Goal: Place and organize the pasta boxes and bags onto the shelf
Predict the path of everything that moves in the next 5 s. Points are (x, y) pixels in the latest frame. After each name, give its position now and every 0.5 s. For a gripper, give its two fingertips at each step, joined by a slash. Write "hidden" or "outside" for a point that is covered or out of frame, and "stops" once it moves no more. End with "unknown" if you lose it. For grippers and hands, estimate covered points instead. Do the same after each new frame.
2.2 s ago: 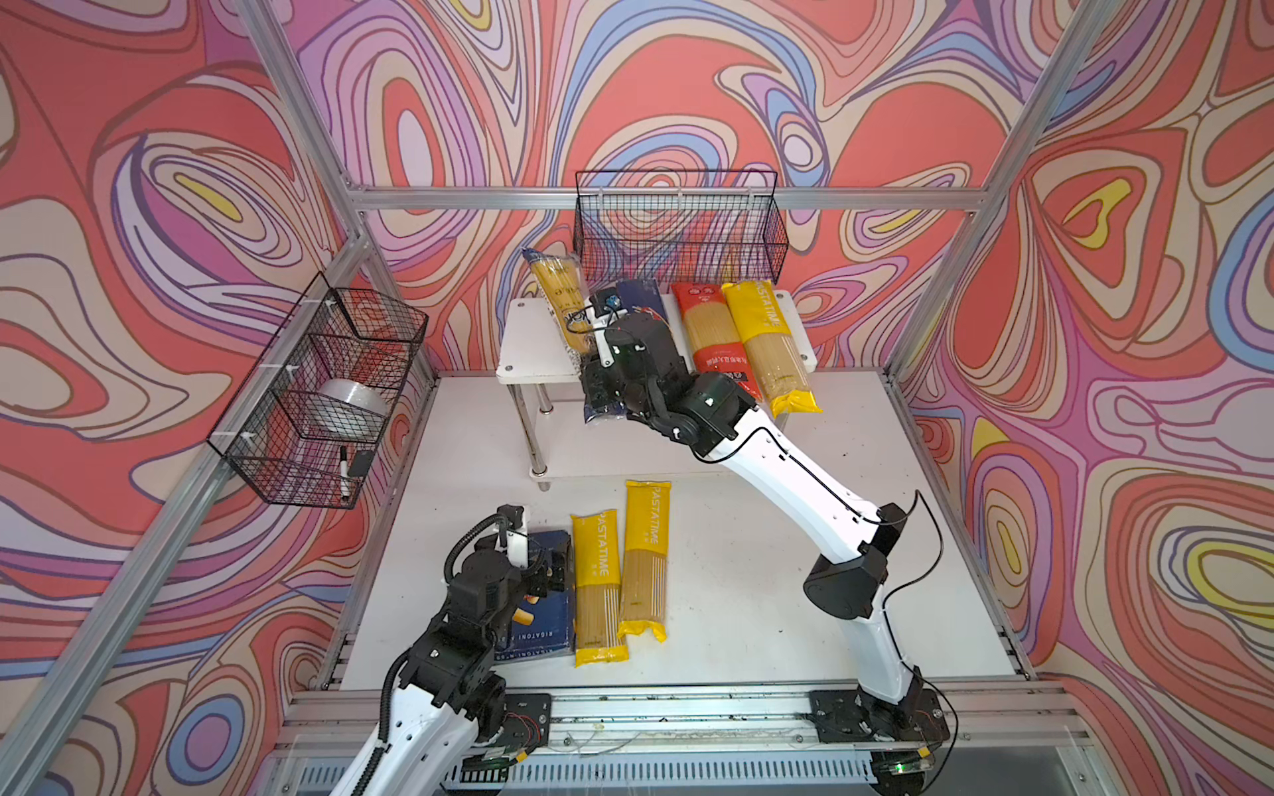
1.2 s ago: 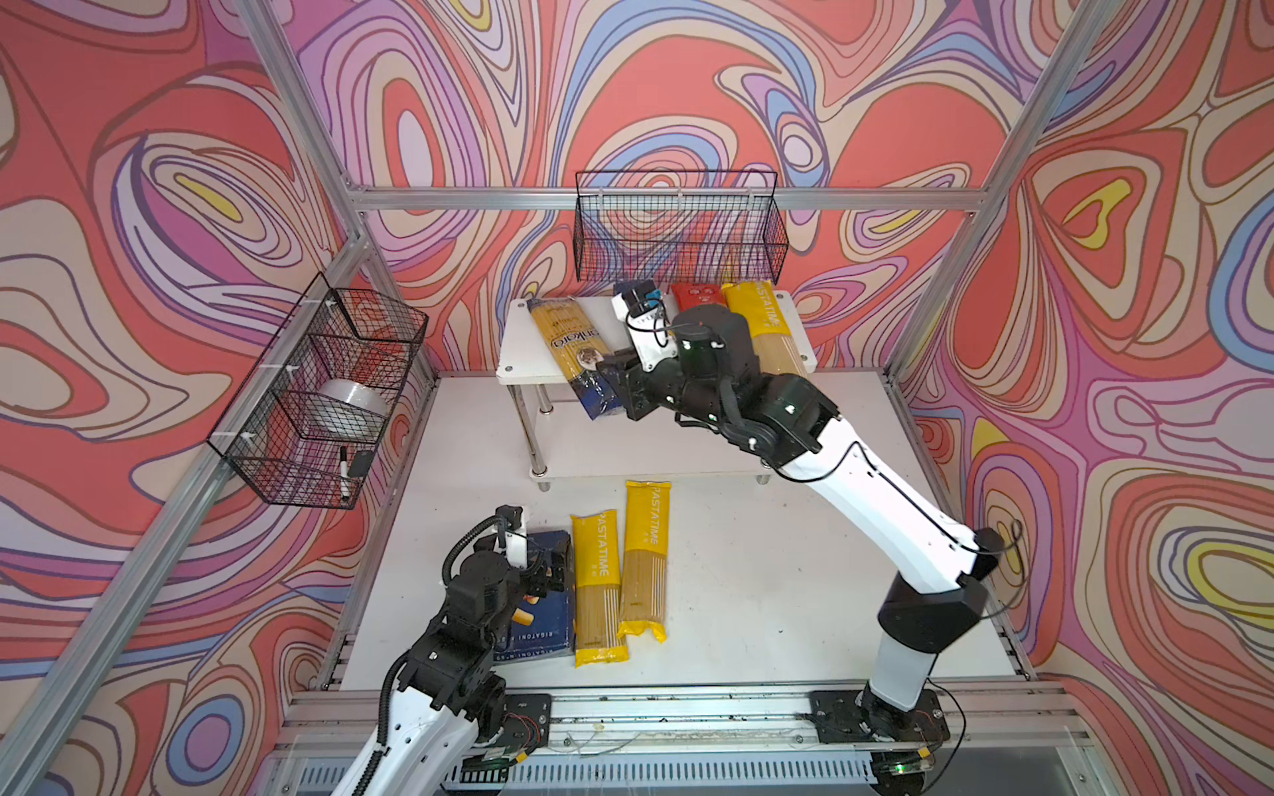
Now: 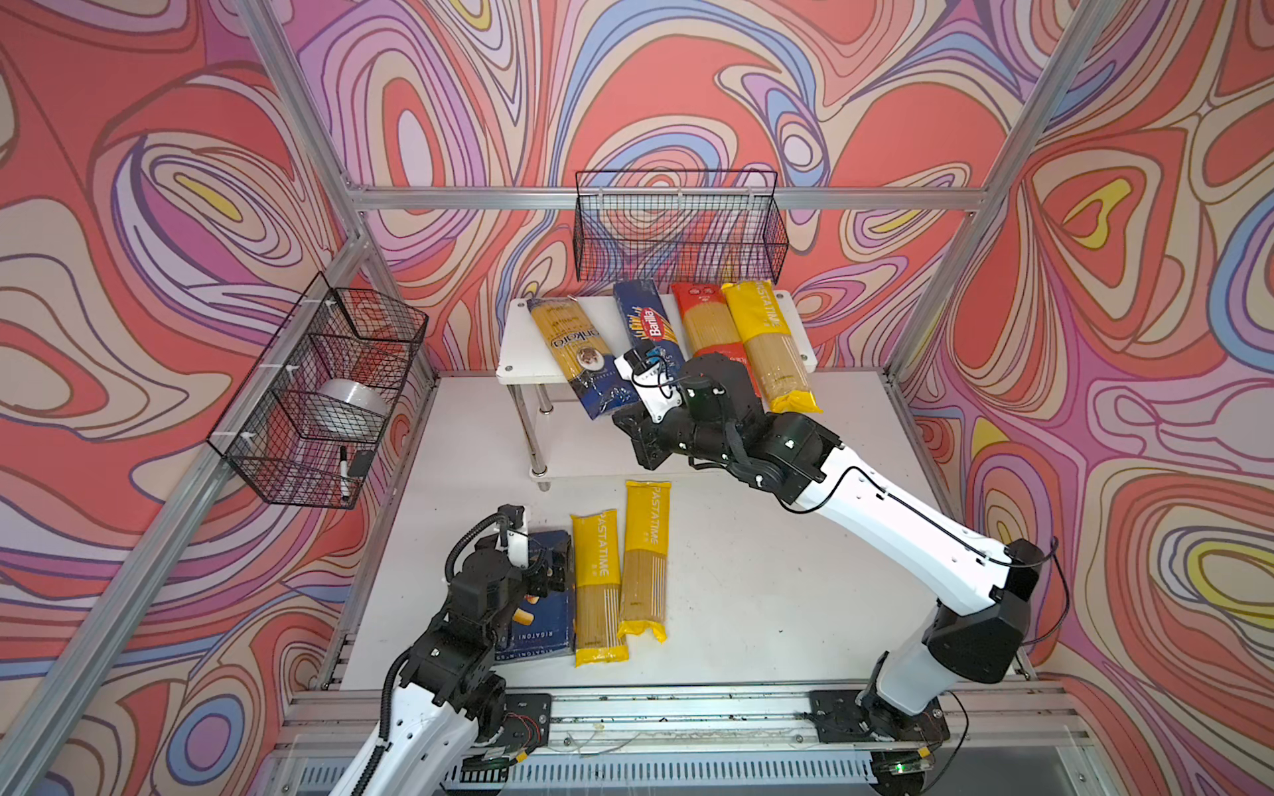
robot's right gripper: (614, 419)/(614, 419) (602, 413)/(602, 413) (578, 417)/(578, 417) (569, 440)/(573, 436) (656, 532)/(668, 522) (670, 580)/(693, 568) (636, 584)/(680, 567) (627, 571)/(671, 558) (626, 578)/(668, 565) (654, 585)/(696, 569) (661, 585)/(702, 564)

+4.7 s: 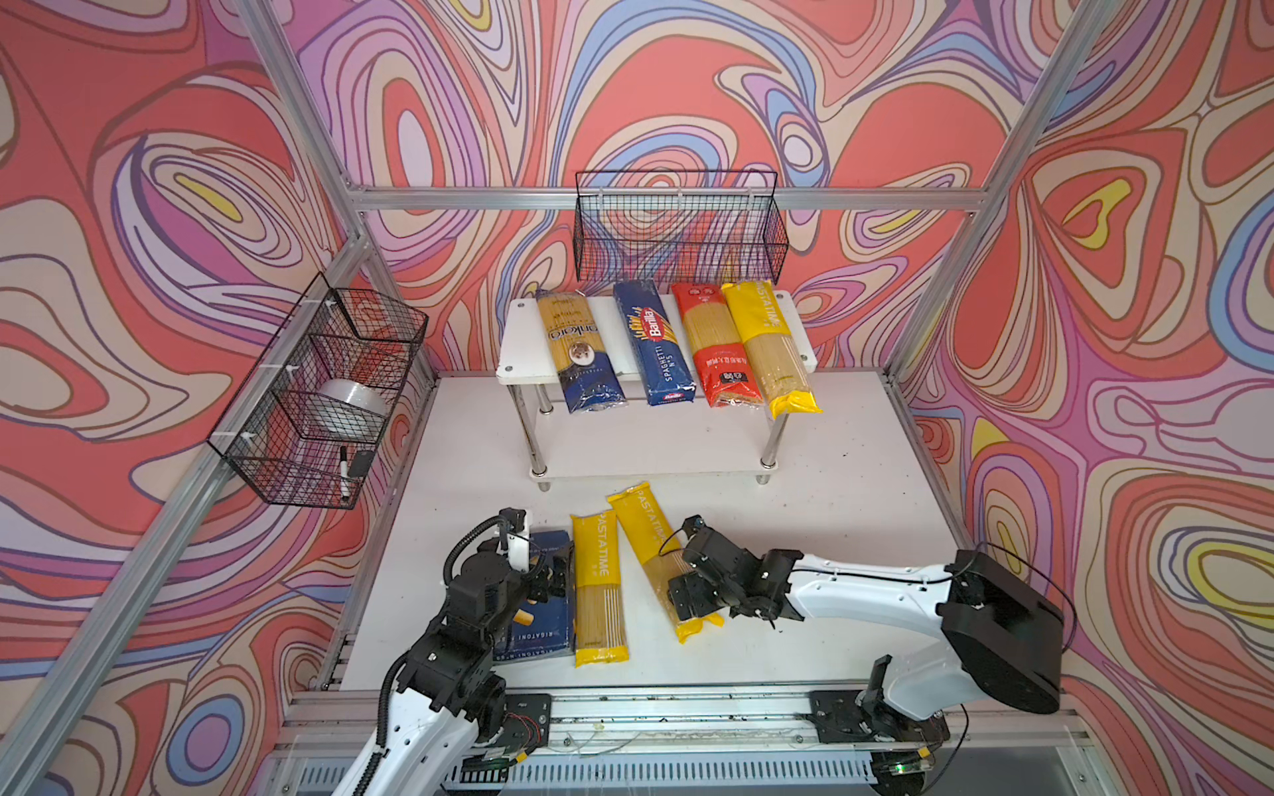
yellow spaghetti bag: (663, 561) (663, 561) (663, 561) (663, 561) (663, 562) (664, 563) (667, 564) (682, 565) (702, 552) (726, 537) (736, 508)
robot's left gripper: (520, 534)/(572, 544) (556, 537)/(600, 555) (567, 537)/(608, 561) stops
robot's right gripper: (669, 595)/(711, 578) (653, 582)/(694, 558) (664, 600)/(703, 572) (652, 600)/(690, 573) (654, 591)/(687, 571) (659, 590)/(684, 576) (672, 586)/(683, 581) (689, 589)/(698, 585) (706, 573)/(716, 570) (731, 560)/(741, 557) (739, 532)/(749, 530)

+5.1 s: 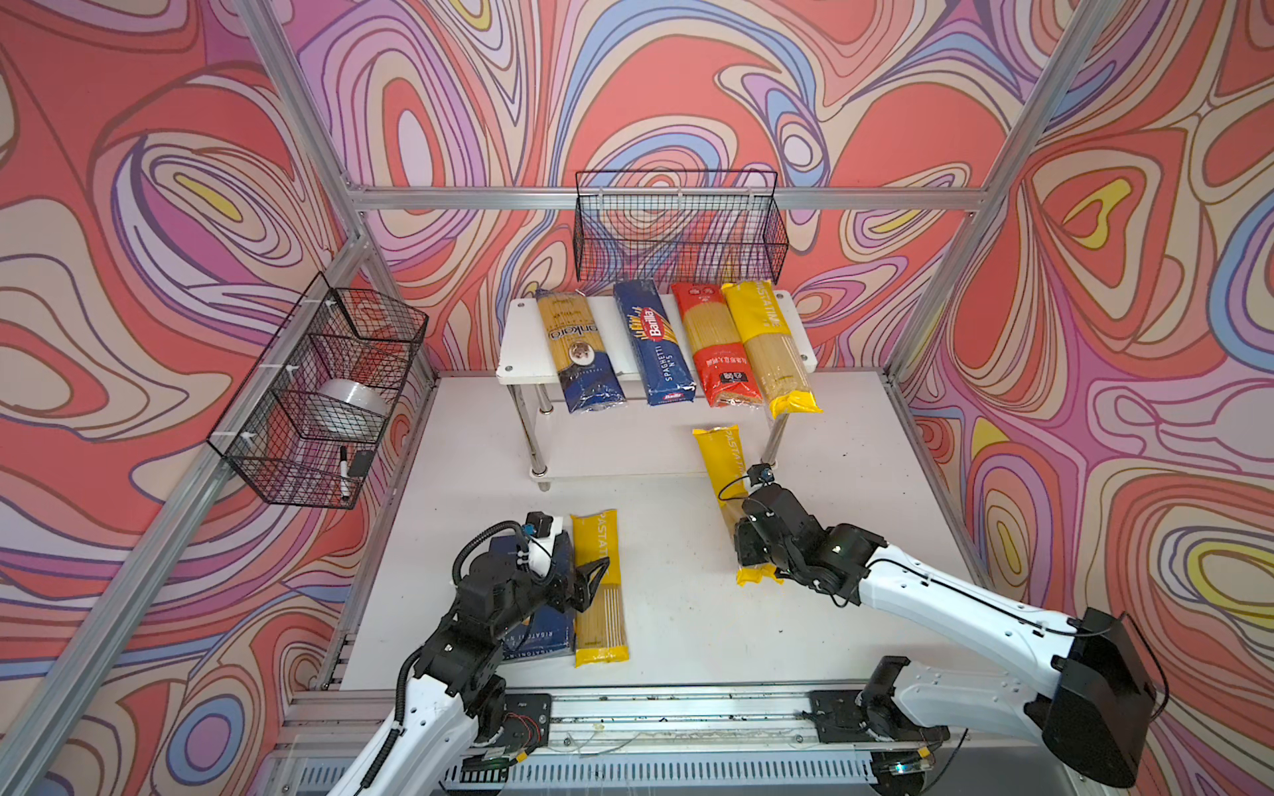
yellow spaghetti bag: (736, 503) (739, 482) (741, 462) (739, 449) (737, 441) stops
robot's right gripper: (738, 527)/(748, 525) (738, 502)/(748, 501) (741, 486)/(750, 485) (740, 476)/(748, 475) (736, 466)/(745, 466) (732, 451)/(751, 453) (733, 462)/(756, 464) (745, 510)/(768, 513) (737, 524)/(757, 528) (719, 523)/(739, 526) (714, 511)/(734, 513)

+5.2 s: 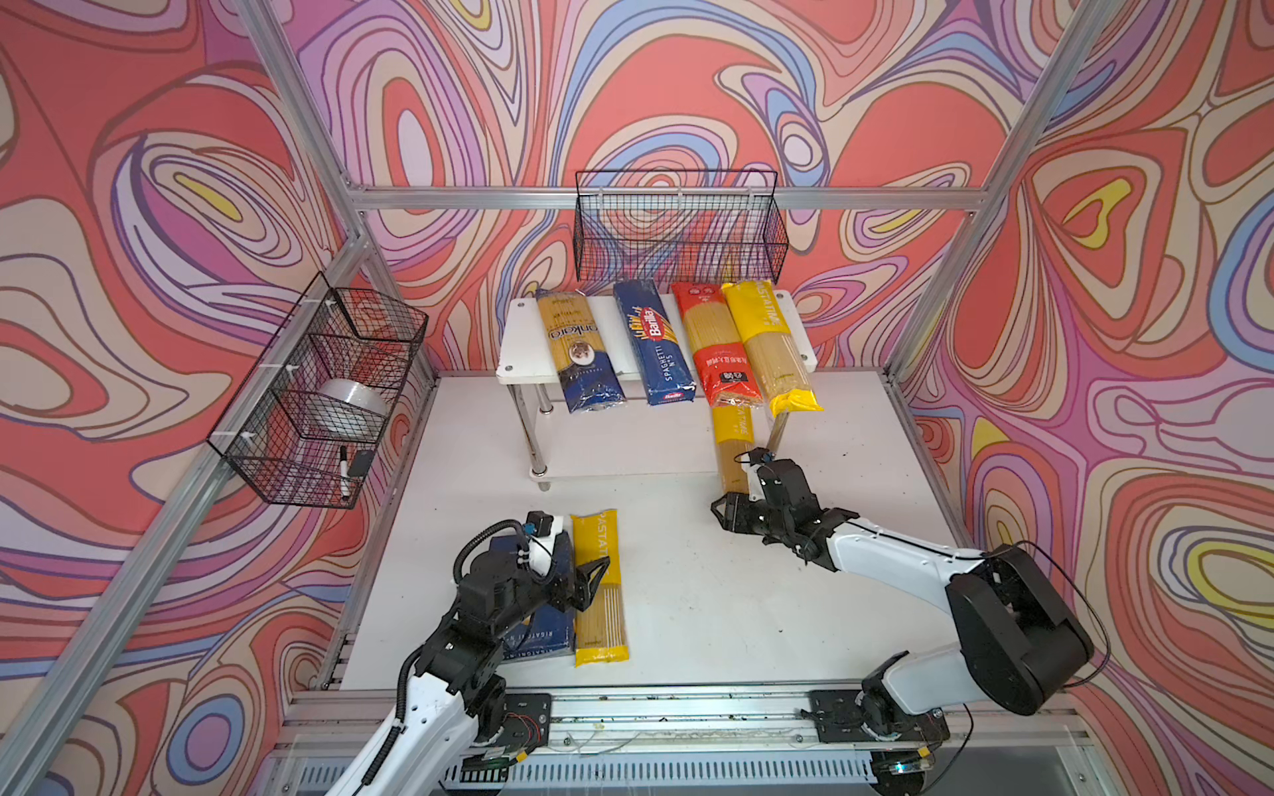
robot's left gripper: (566, 539)/(607, 561) (566, 539)/(607, 561) (554, 538)/(599, 554) (523, 539)/(574, 544) (531, 553)/(580, 558) (518, 543)/(568, 545) (523, 552)/(573, 553) (530, 550)/(579, 554) stops
robot's right gripper: (713, 507)/(733, 509) (711, 499)/(732, 501) (674, 556)/(698, 550) (634, 581)/(664, 570) (608, 587)/(645, 571) (586, 598)/(624, 581) (583, 600)/(621, 580) (601, 595)/(638, 576) (628, 601)/(669, 574) (620, 619)/(660, 587) (608, 624)/(648, 593)

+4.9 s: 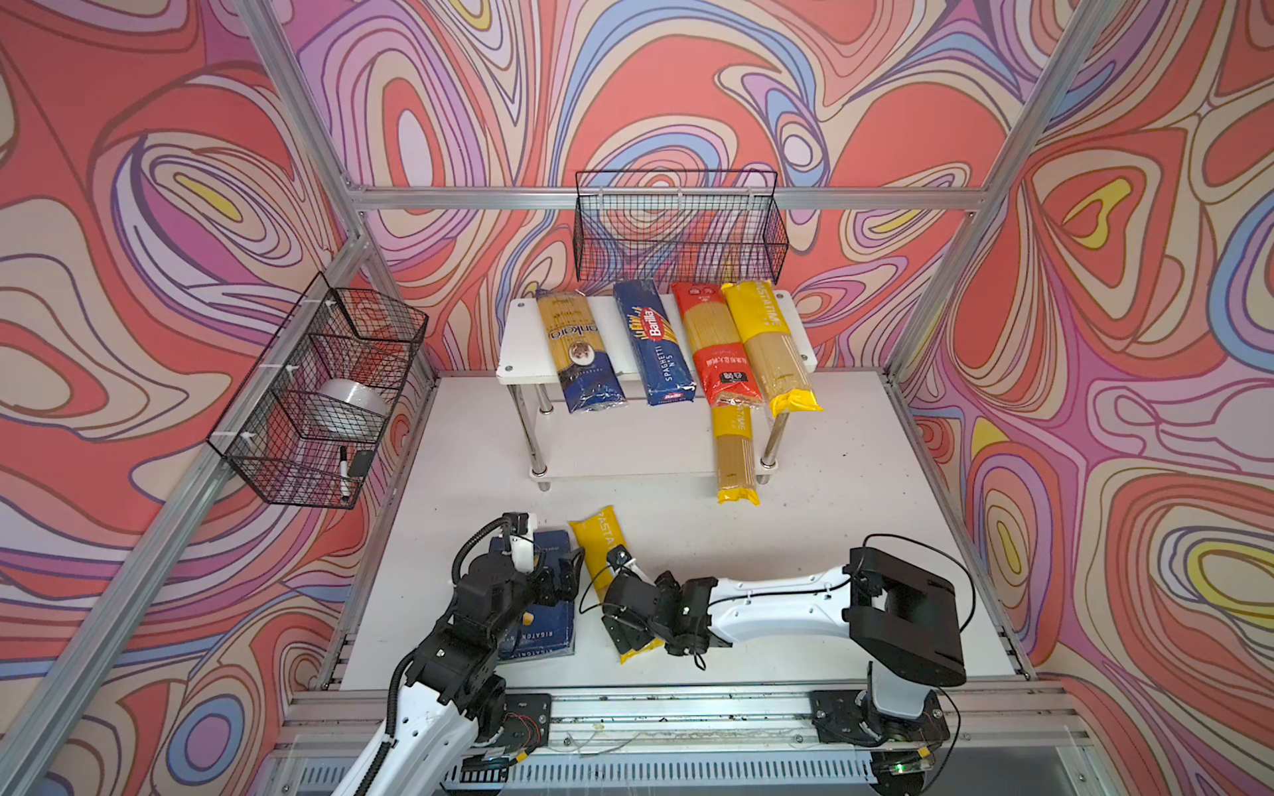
yellow spaghetti bag: (617, 583) (617, 584) (617, 584) (617, 585) (631, 581) (645, 577) stops
robot's right gripper: (611, 623)/(651, 592) (604, 621)/(644, 593) (612, 617)/(640, 597) (620, 613)/(637, 602) (630, 610)/(645, 600) (645, 586)/(659, 580) (654, 594)/(662, 589) (637, 607)/(678, 580) (636, 609)/(674, 581) (632, 601)/(665, 577) (636, 592)/(653, 581)

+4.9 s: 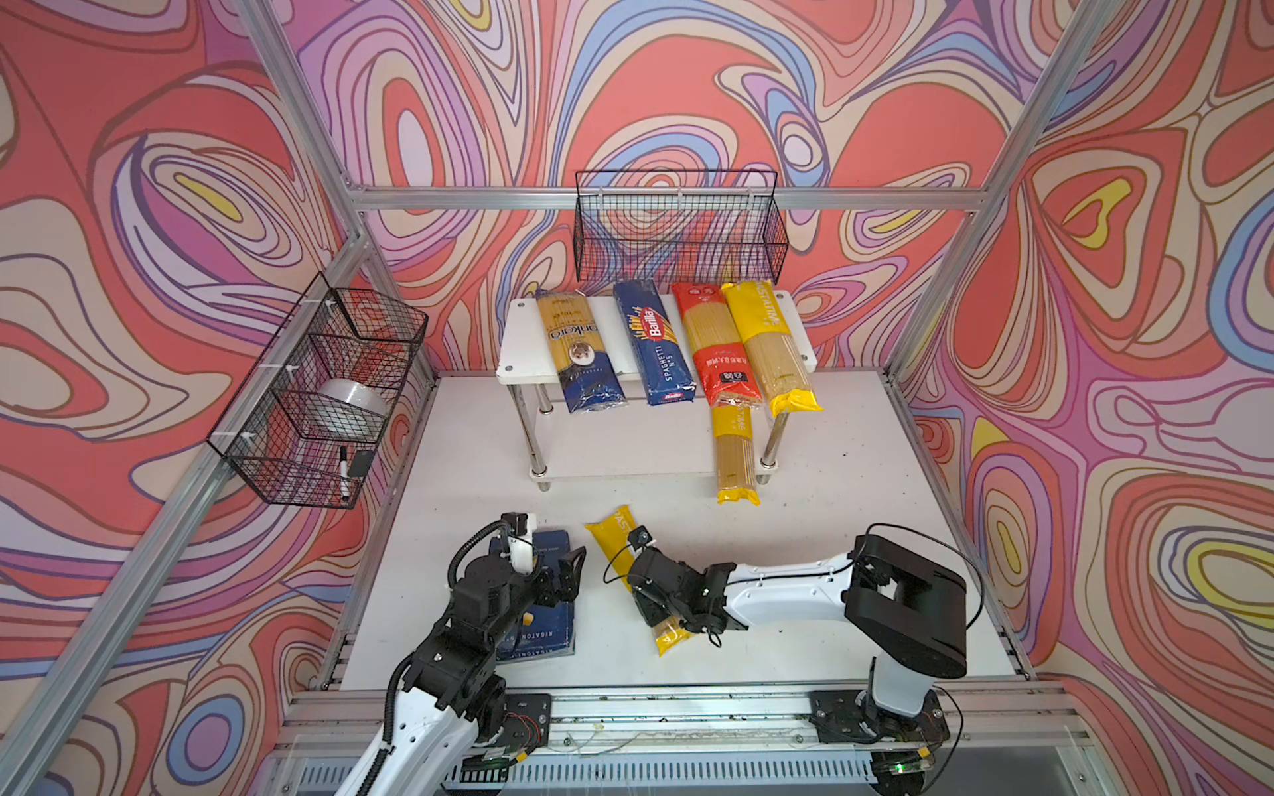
yellow spaghetti bag: (641, 579) (645, 581) (661, 583) (670, 553) (679, 523) (681, 503) (681, 480) (682, 460) (684, 445) (689, 430) (689, 428)
robot's right gripper: (637, 593)/(654, 581) (641, 592)/(656, 583) (655, 590)/(668, 584) (664, 560)/(677, 555) (675, 532)/(688, 529) (670, 505)/(683, 503) (671, 487)/(683, 486) (681, 473)/(693, 473) (682, 453)/(693, 453) (681, 441)/(692, 442) (680, 439)/(698, 441)

